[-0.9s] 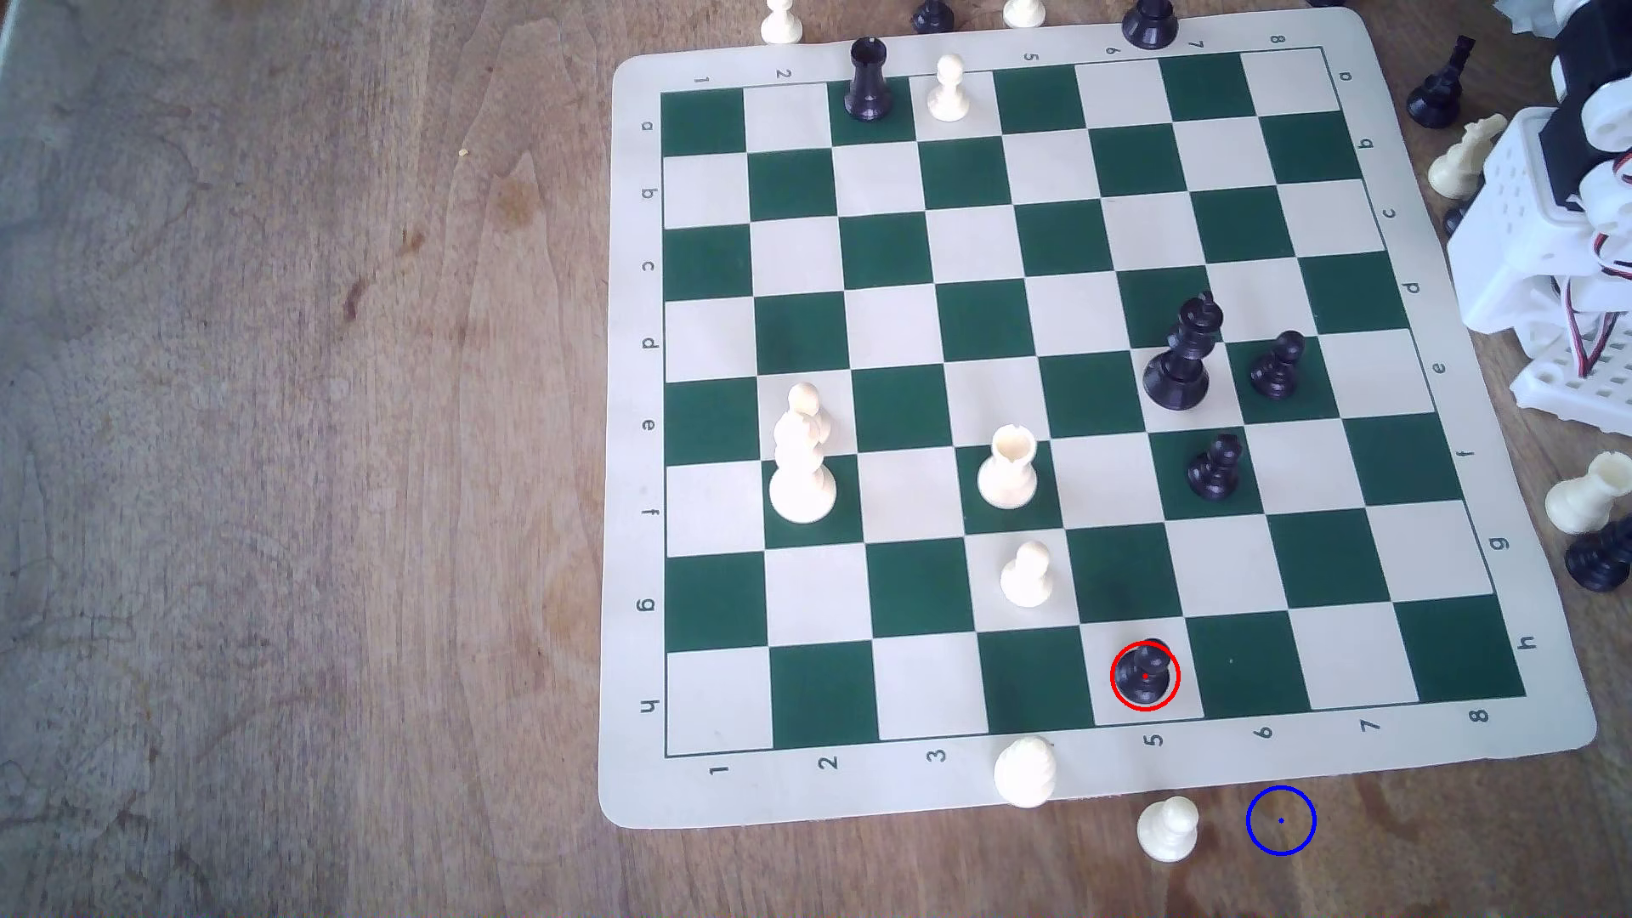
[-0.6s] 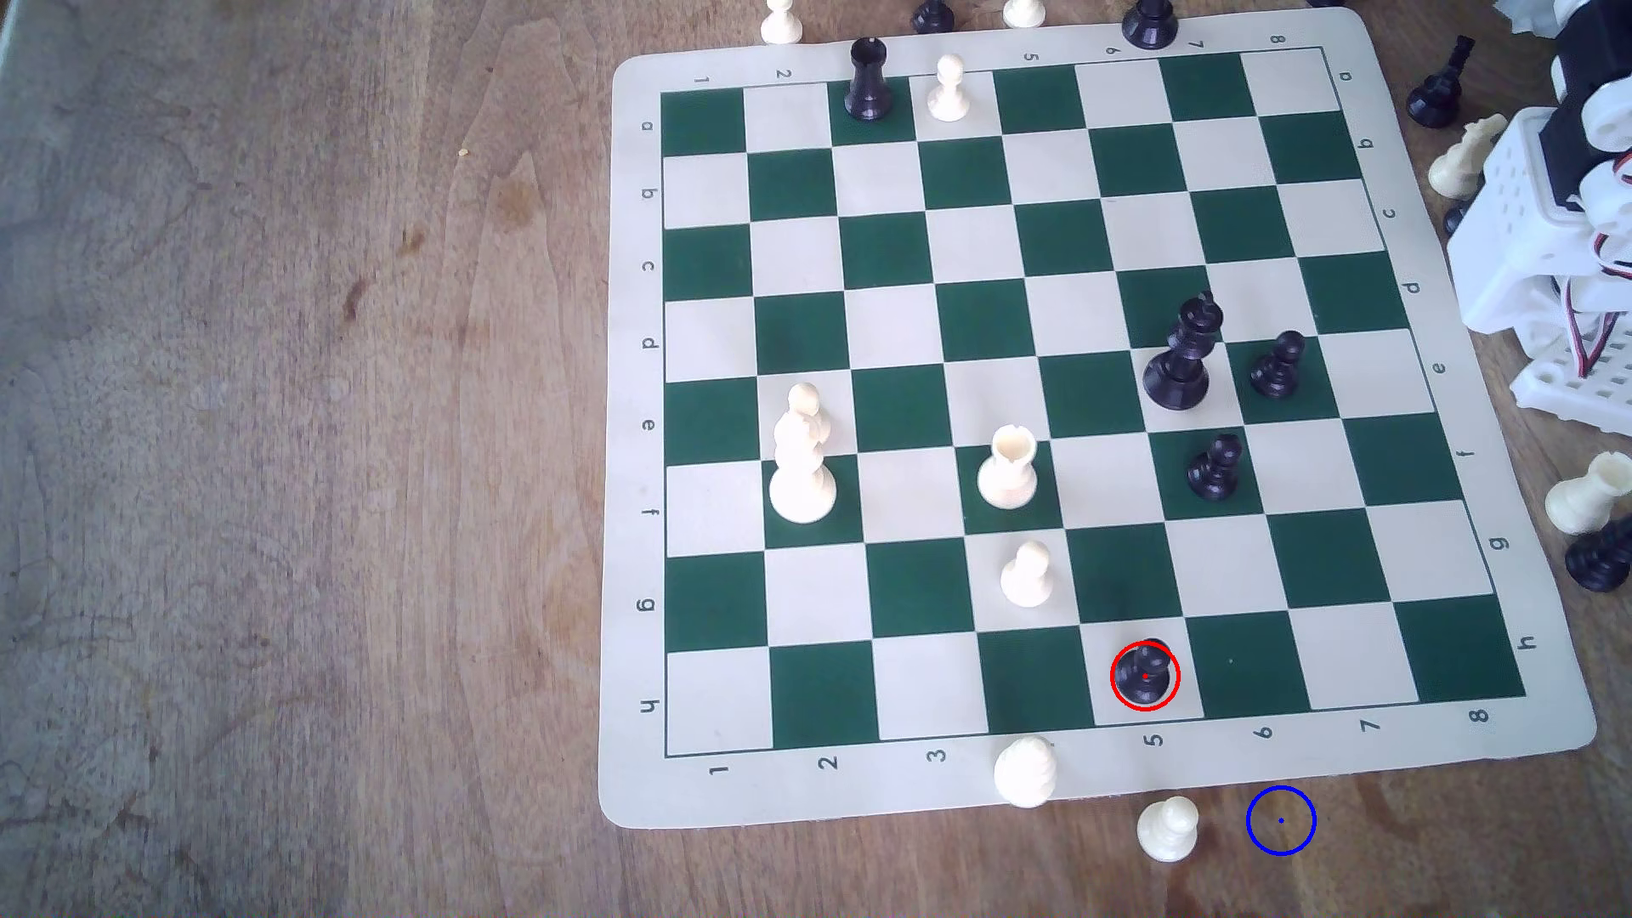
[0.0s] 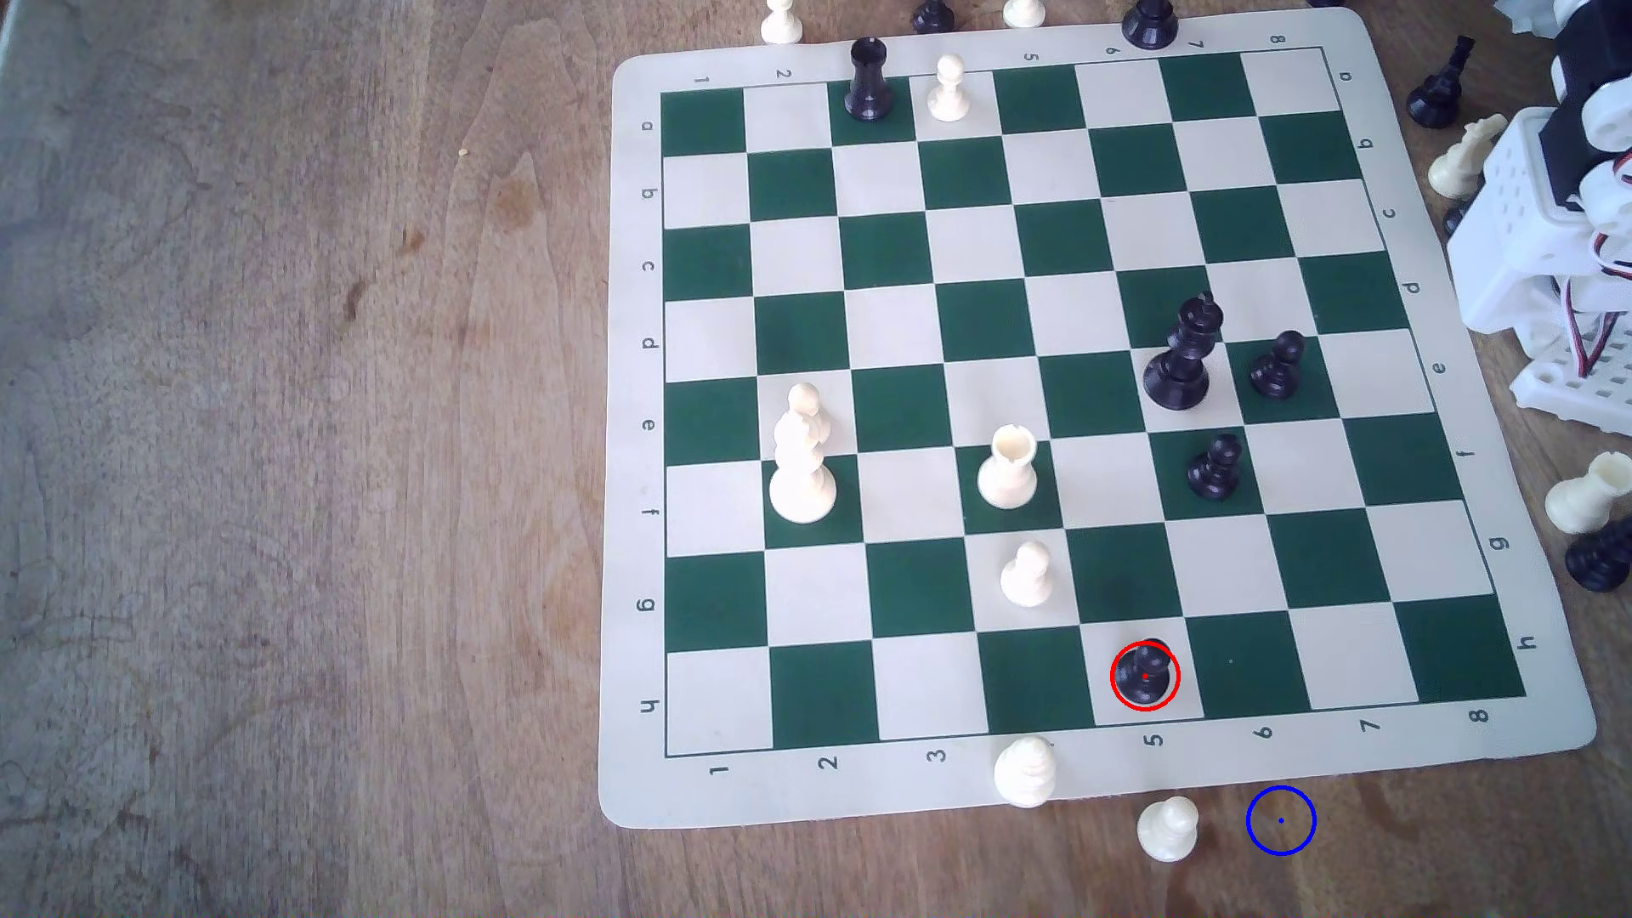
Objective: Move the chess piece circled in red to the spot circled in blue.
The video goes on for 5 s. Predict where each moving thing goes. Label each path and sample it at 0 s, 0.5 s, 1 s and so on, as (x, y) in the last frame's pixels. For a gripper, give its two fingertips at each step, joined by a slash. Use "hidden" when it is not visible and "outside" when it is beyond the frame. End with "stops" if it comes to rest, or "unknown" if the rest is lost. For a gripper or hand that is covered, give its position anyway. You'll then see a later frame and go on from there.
gripper: outside outside (1184, 76)/(1184, 76) (1152, 338)/(1164, 354) (1226, 551)/(1286, 609) (1198, 610)/(1247, 659) (1133, 643)/(1179, 693) (1125, 655)/(1164, 699) (1107, 651)/(1126, 673) (1116, 651)/(1128, 665) (1122, 630)/(1136, 646)

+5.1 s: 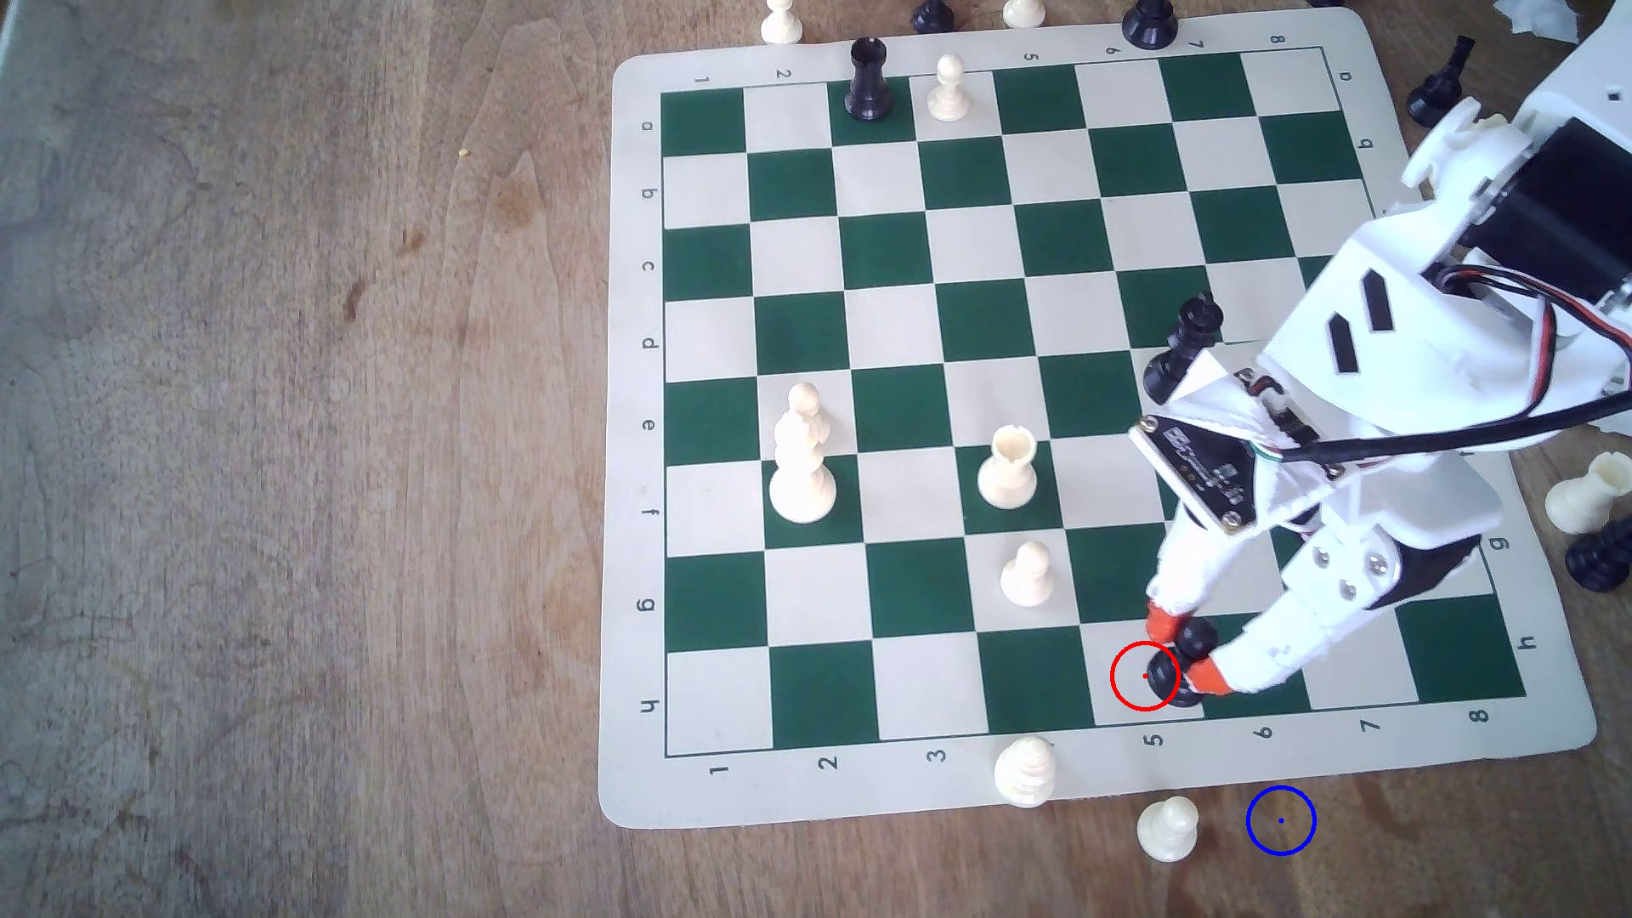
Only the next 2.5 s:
black chess pawn: (1181, 663) (1290, 770) hidden hidden hidden (1288, 819)
gripper: (1161, 654)/(1176, 670) (1272, 801)/(1288, 815) (1280, 827)/(1296, 840) (1281, 822)/(1337, 867) (1253, 766)/(1311, 817) (1150, 595)/(1202, 654)

